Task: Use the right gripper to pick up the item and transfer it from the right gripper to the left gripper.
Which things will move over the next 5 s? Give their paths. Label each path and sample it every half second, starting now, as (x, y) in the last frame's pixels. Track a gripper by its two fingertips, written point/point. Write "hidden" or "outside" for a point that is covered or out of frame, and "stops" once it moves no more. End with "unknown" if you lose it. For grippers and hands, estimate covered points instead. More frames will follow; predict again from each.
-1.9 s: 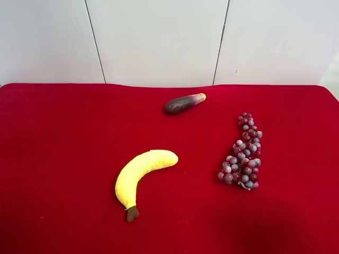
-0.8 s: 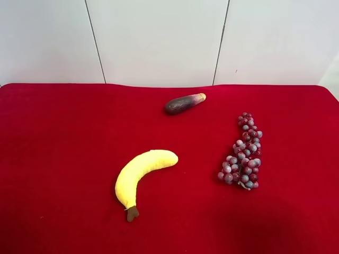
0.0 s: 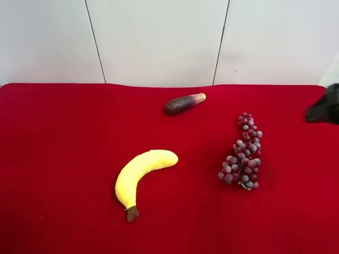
bunch of purple grapes: (244, 156) (244, 157) (244, 159) (244, 162) (243, 163) (243, 163) (242, 163) (243, 163) (244, 163) (242, 151) (216, 121)
right gripper: (306, 116)/(328, 89) (251, 140)/(286, 129) (208, 164)/(253, 164) (216, 174)/(260, 171) (234, 184)/(277, 177) (231, 177)/(271, 172) (226, 179)/(265, 175) (228, 178)/(257, 176) (234, 176)/(250, 175) (234, 161)/(241, 154) (215, 126)/(219, 115)

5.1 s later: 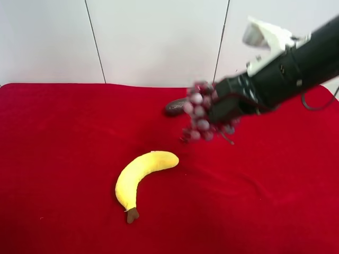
bunch of purple grapes: (207, 112) (185, 71) (172, 68) (161, 63) (157, 55) (155, 51) (155, 45) (147, 31) (135, 26) (126, 29) (126, 30)
left gripper: outside outside outside (45, 117)/(12, 85) (71, 97)/(43, 72) (83, 85)/(56, 61) (81, 80)/(54, 47) (93, 96)/(71, 55) (114, 93)/(85, 52) (119, 74)/(81, 45) (126, 76)/(94, 53)
right gripper: (209, 116)/(213, 104) (188, 72)/(192, 63) (177, 71)/(182, 61) (169, 65)/(174, 55) (165, 58)/(170, 49) (162, 54)/(168, 45) (162, 47)/(167, 39) (153, 22)/(158, 17) (137, 11)/(143, 8) (126, 14)/(132, 10) (126, 14)/(133, 10)

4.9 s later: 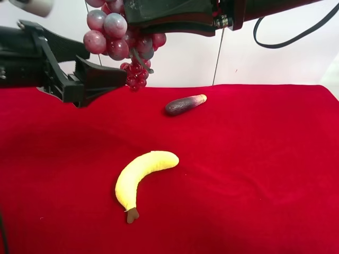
bunch of purple grapes: (126, 30) (127, 30) (128, 31) (128, 31) (128, 31) (108, 35) (94, 31) (91, 21) (90, 21) (91, 22) (107, 26)
left gripper: (127, 77)/(91, 51) (124, 73)/(104, 59) (122, 69)/(118, 67) (124, 70)/(120, 67) (142, 83)/(114, 59) (145, 83)/(115, 58) (145, 69)/(115, 47) (142, 49)/(116, 32) (139, 45)/(120, 33) (137, 43)/(121, 34) (135, 42)/(120, 33)
right gripper: (126, 14)/(132, 10) (127, 14)/(133, 10) (127, 13)/(133, 10) (128, 13)/(134, 10) (128, 13)/(134, 10) (99, 14)/(108, 11) (79, 8)/(90, 7) (76, 0)/(87, 0) (74, 0)/(85, 2) (61, 0)/(99, 14) (70, 0)/(120, 5)

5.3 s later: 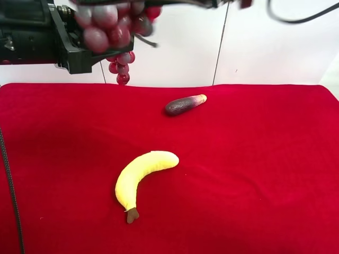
bunch of purple grapes: (115, 28) (124, 52) (129, 66) (129, 64) (128, 64) (126, 63) (125, 62) (125, 62) (119, 63) (113, 86) (119, 106)
left gripper: (133, 41)/(119, 32) (130, 41)/(116, 33) (127, 41)/(114, 33) (126, 41)/(114, 32) (126, 41)/(113, 32) (125, 40)/(112, 32) (124, 40)/(111, 32) (124, 40)/(111, 32) (117, 44)/(106, 36) (111, 75)/(103, 68) (117, 98)/(110, 92)
right gripper: (75, 0)/(132, 0) (171, 57)/(206, 25) (264, 108)/(284, 57) (319, 135)/(338, 85) outside outside outside outside outside outside outside

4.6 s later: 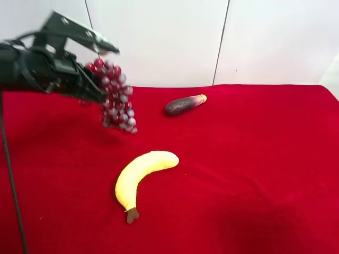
bunch of purple grapes: (112, 95) (122, 110) (132, 121) (142, 131) (150, 138) stops
left gripper: (110, 87)/(102, 80) (119, 103)/(114, 96) (124, 111)/(117, 102) (126, 113)/(113, 99) (124, 112)/(106, 94) (105, 95)/(84, 80) (87, 92)/(56, 73) (78, 82)/(34, 59) (69, 73)/(17, 47) (60, 65)/(5, 38) outside

